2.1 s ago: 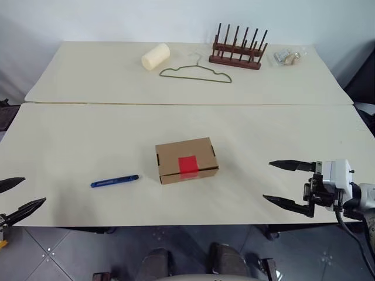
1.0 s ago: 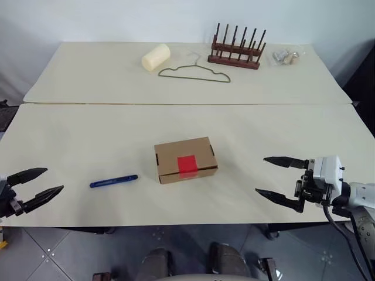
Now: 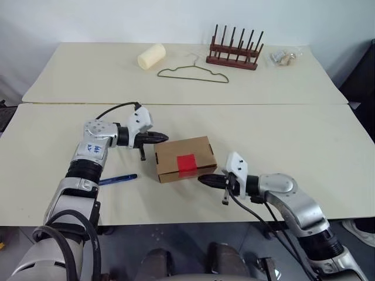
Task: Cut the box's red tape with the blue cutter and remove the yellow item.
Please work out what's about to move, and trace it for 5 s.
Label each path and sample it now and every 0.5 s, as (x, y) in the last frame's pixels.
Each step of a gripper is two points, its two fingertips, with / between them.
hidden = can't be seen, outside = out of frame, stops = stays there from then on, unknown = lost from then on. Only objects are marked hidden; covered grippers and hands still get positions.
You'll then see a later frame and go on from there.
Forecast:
cardboard box with red tape: (185, 159) (199, 167) (197, 167) (205, 166) (208, 165) (209, 165) (210, 164) (206, 164) (204, 164) (206, 164) (211, 164)
blue box cutter: (114, 180) (115, 179) (114, 180) hidden hidden hidden (114, 180) (110, 183) (107, 184) (141, 191) (197, 204)
left gripper: (169, 137)/(169, 139) (184, 159)/(184, 160) (173, 145)/(173, 146) (187, 176)/(187, 178) (135, 183)/(141, 190) (62, 188)/(76, 201) (16, 189)/(32, 209) (75, 176)/(83, 200) (101, 179)/(104, 192) (134, 190)/(134, 195) (188, 201)/(187, 206)
right gripper: (198, 178)/(198, 180) (214, 148)/(214, 150) (229, 139)/(229, 141) (229, 161)/(229, 163) (229, 154)/(230, 169) (231, 147)/(233, 177) (234, 144)/(237, 186) (238, 153)/(239, 193) (239, 155)/(239, 195) (242, 171)/(243, 206) (248, 197)/(251, 225)

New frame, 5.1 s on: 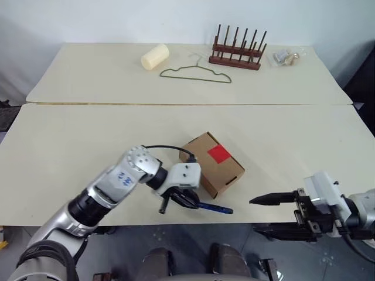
blue box cutter: (209, 207) (215, 210) (219, 206) (219, 202) (219, 201) (218, 201) (218, 190) (220, 165) (222, 151) (222, 151) (226, 152)
left gripper: (199, 203)/(198, 208) (203, 207)/(202, 211) (205, 203)/(203, 207) (204, 199)/(202, 203) (203, 198)/(202, 202) (203, 198)/(202, 202) (204, 187)/(203, 191) (209, 161)/(208, 165) (212, 145)/(210, 150) (211, 146)/(210, 151) (201, 139)/(201, 145)
right gripper: (249, 202)/(253, 229) (238, 207)/(240, 215) (227, 204)/(229, 208) (221, 199)/(224, 203) (215, 197)/(217, 201) (209, 194)/(210, 198) (214, 185)/(214, 190) (221, 167)/(218, 172) (222, 154)/(218, 158) (217, 150)/(215, 153) (228, 153)/(224, 156)

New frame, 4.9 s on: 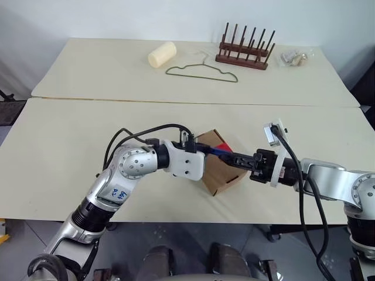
blue box cutter: (223, 152) (242, 150) (258, 140) (261, 134) (260, 139) (254, 143) (251, 136) (252, 140) stops
left gripper: (211, 146)/(210, 151) (160, 108)/(168, 121) (175, 118)/(180, 125) (208, 138)/(208, 141) (216, 146)/(216, 148) stops
right gripper: (221, 153)/(218, 156) (256, 152)/(250, 156) (276, 142)/(267, 148) (280, 133)/(267, 141) (275, 138)/(262, 146) (268, 142)/(255, 149) (263, 136)/(252, 143) (265, 140)/(253, 147) (266, 140)/(254, 147) (265, 136)/(253, 143) (264, 139)/(252, 146)

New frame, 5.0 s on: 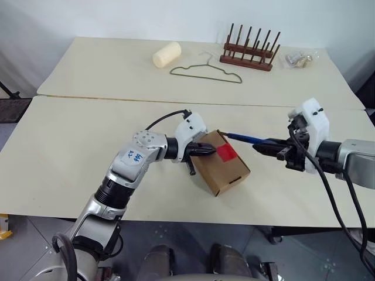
blue box cutter: (251, 140) (253, 146) (257, 149) (258, 152) (256, 151) (262, 155) (271, 161) (285, 155) (310, 129) (294, 143) (293, 143)
left gripper: (216, 149)/(216, 151) (216, 150)/(216, 152) (216, 151)/(216, 153) (217, 152)/(217, 154) (217, 152)/(217, 155) (217, 152)/(217, 155) (217, 153)/(217, 155) (217, 153)/(217, 155) (212, 152)/(212, 154) (192, 153)/(192, 155) (184, 170)/(184, 172)
right gripper: (264, 139)/(252, 146) (267, 145)/(255, 152) (271, 148)/(258, 156) (272, 153)/(260, 161) (270, 152)/(258, 160) (278, 156)/(266, 165) (290, 162)/(278, 172) (304, 157)/(292, 166) (324, 134)/(312, 140) (313, 140)/(301, 146) (260, 148)/(259, 150)

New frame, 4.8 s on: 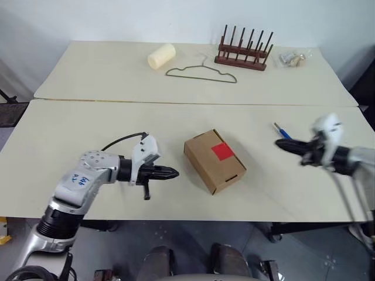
cardboard box with red tape: (214, 162) (214, 162) (208, 169) (208, 169) (208, 169) (208, 169) (209, 169) (211, 169) (213, 170) stops
left gripper: (179, 173)/(179, 174) (190, 166)/(190, 168) (188, 170)/(188, 172) (199, 164)/(199, 166) (211, 161)/(211, 163) (210, 162)/(210, 164) (210, 162)/(210, 165) (209, 164)/(209, 166) stops
right gripper: (277, 141)/(275, 143) (235, 159)/(234, 161) (227, 174)/(227, 177) (239, 161)/(230, 168) (241, 160)/(226, 167) (243, 161)/(227, 168) (240, 159)/(226, 165) (238, 167)/(230, 171) (237, 174)/(233, 176) stops

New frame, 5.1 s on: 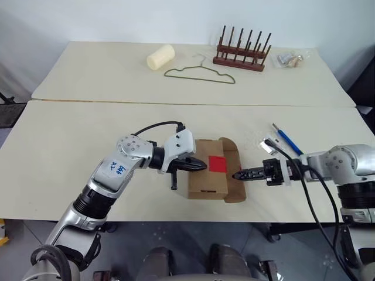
cardboard box with red tape: (215, 170) (213, 169) (224, 167) (281, 146) (277, 146) (273, 143) (267, 143) (267, 143) (271, 145) (278, 147) (274, 148)
left gripper: (207, 166)/(207, 168) (205, 165)/(205, 167) (214, 165)/(214, 167) (258, 148)/(258, 150) (238, 164)/(238, 166) (273, 152)/(272, 155) (262, 152)/(262, 154) (270, 150)/(270, 153) (272, 157)/(271, 159) (257, 158)/(257, 160) (240, 162)/(240, 164)
right gripper: (234, 174)/(232, 176) (226, 174)/(224, 176) (238, 170)/(236, 172) (295, 141)/(293, 143) (291, 136)/(289, 138) (284, 131)/(282, 133) (272, 132)/(270, 134) (271, 132)/(270, 134) (281, 133)/(279, 135) (300, 140)/(298, 142) (301, 140)/(299, 142)

